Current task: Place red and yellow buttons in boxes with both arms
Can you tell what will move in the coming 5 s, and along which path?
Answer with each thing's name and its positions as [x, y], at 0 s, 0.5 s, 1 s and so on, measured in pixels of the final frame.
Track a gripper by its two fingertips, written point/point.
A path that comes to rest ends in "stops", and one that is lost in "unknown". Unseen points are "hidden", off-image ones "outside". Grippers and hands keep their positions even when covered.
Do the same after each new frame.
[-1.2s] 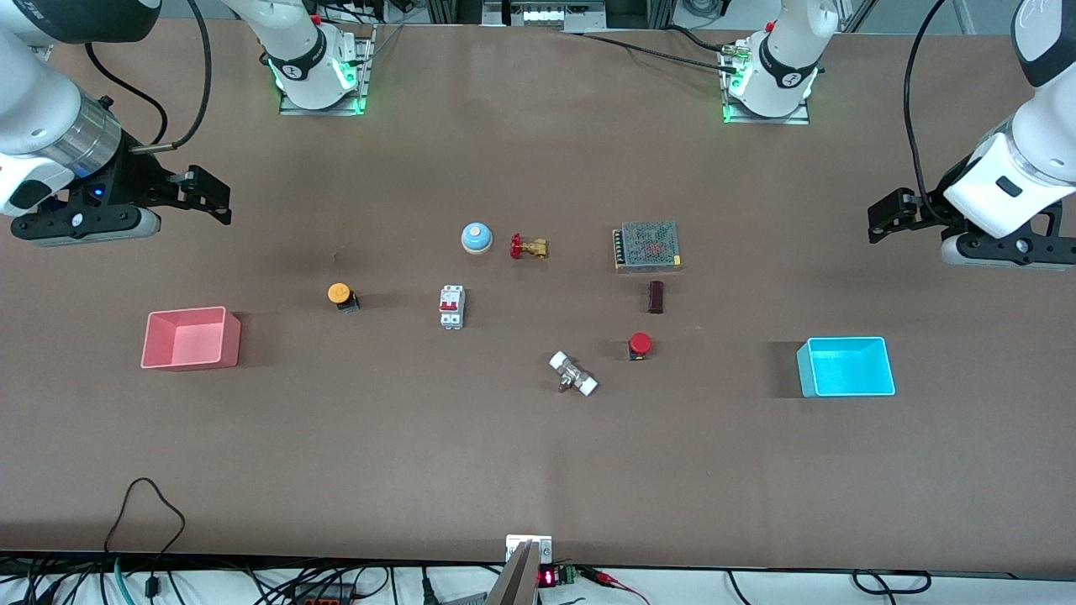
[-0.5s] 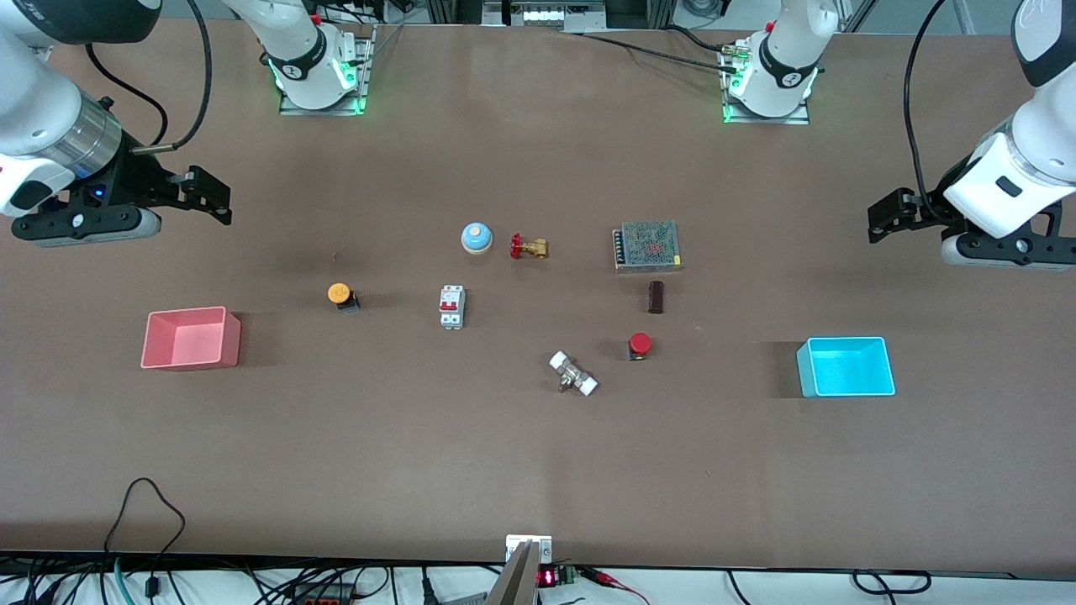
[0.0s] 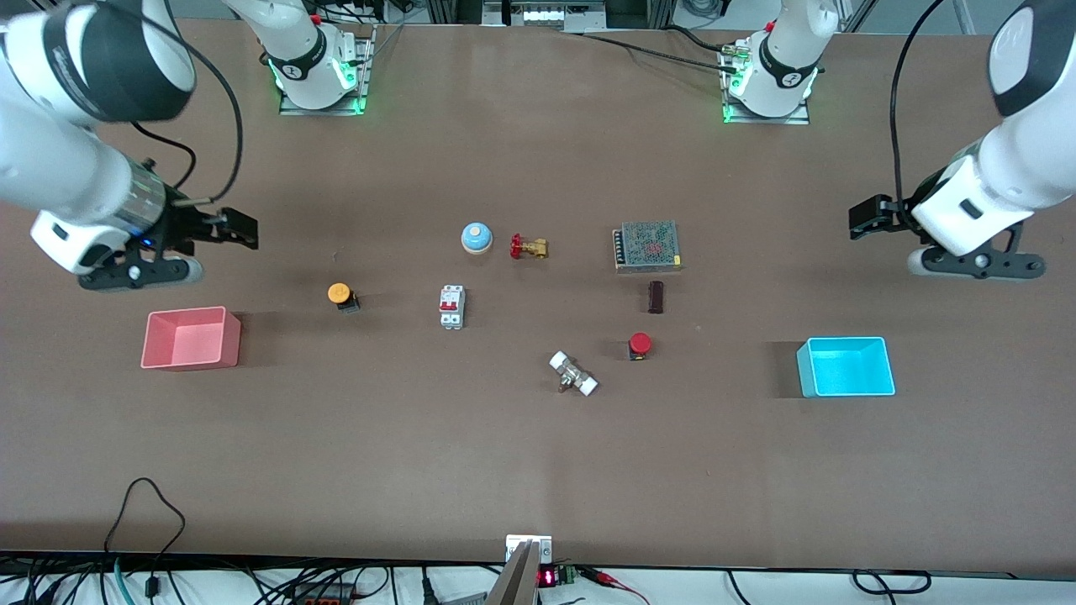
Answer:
yellow button: [343, 297] [343, 297] [343, 297] [343, 297] [343, 297] [343, 297] hidden hidden hidden [156, 318] [163, 322]
robot's left gripper: [854, 234]/[918, 238] [771, 254]/[829, 259] [661, 314]/[712, 311] [625, 349]/[672, 344] [610, 348]/[655, 344] [612, 352]/[653, 348] [624, 356]/[647, 354] [632, 362]/[649, 360] [691, 358]/[711, 355] [810, 370]/[833, 369] [854, 366]/[875, 366]
robot's right gripper: [195, 251]/[254, 244] [261, 286]/[313, 279] [301, 288]/[349, 280] [310, 306]/[356, 296] [318, 306]/[362, 295] [323, 304]/[363, 293] [336, 304]/[354, 299] [301, 311]/[321, 307] [205, 306]/[227, 303] [152, 316]/[173, 311] [170, 331]/[189, 327]

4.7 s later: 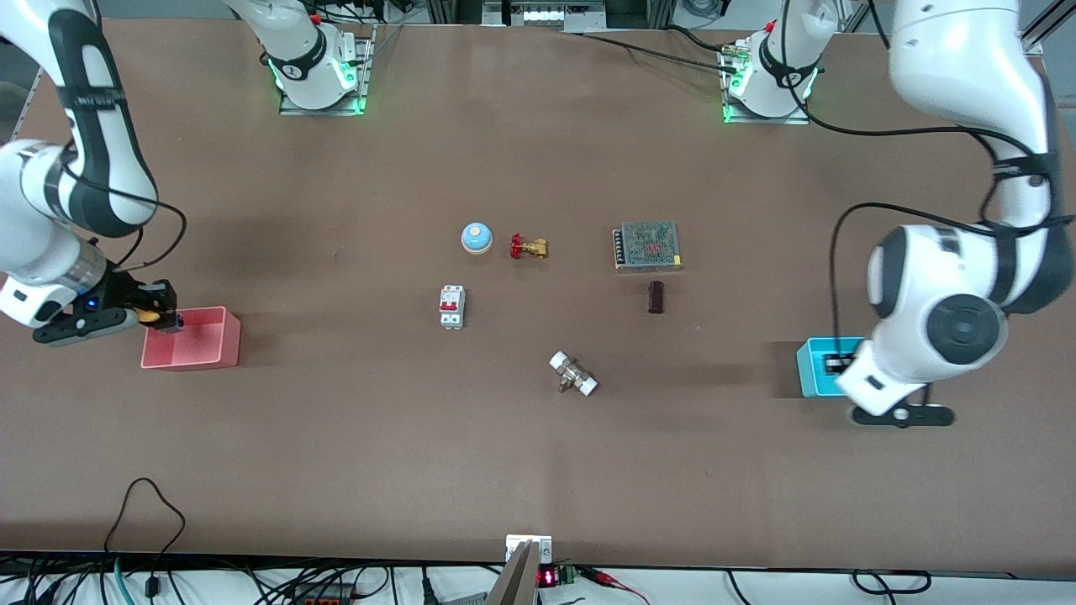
yellow button: [156, 318] [166, 324] [175, 330] [184, 336] stops
robot's left gripper: [843, 370]/[865, 370] [852, 366]/[872, 367] [838, 368]/[857, 369] [830, 368]/[848, 369] [822, 367]/[858, 369] [829, 362]/[878, 365] [864, 340]/[922, 346] [896, 314]/[964, 326] [917, 263]/[984, 274] [885, 236]/[951, 241] [892, 233]/[959, 237]
robot's right gripper: [153, 323]/[174, 318] [174, 334]/[193, 329] [181, 338]/[200, 333] [176, 340]/[205, 333] [165, 342]/[209, 331] [138, 328]/[188, 313] [124, 268]/[184, 256] [150, 239]/[213, 232] [155, 230]/[218, 223] stops

